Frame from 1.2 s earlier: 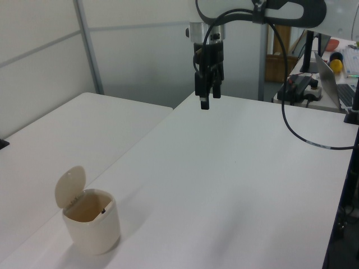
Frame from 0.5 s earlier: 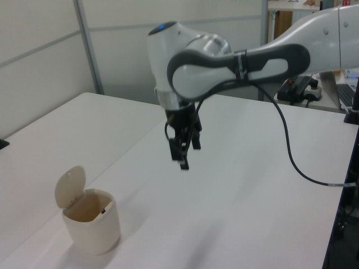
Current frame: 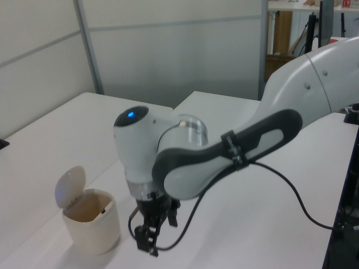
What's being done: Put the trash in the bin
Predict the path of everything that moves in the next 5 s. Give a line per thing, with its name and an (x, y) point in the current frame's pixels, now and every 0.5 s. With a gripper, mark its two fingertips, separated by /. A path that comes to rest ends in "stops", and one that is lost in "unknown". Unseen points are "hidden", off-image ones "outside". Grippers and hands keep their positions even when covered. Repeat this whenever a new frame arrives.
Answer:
crumpled white paper: hidden hidden hidden hidden hidden hidden (107, 266) (96, 202) (94, 196) hidden hidden
gripper: (174, 222)/(157, 248) (162, 256)/outside outside outside outside outside (107, 259)/(98, 268) (99, 197)/(89, 203) (100, 191)/(87, 197) (108, 184)/(78, 195) (139, 171)/(113, 191)

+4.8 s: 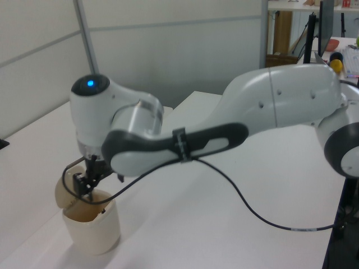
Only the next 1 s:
gripper: (120, 180)/(91, 197) (167, 150)/(147, 172) (212, 106)/(197, 121)

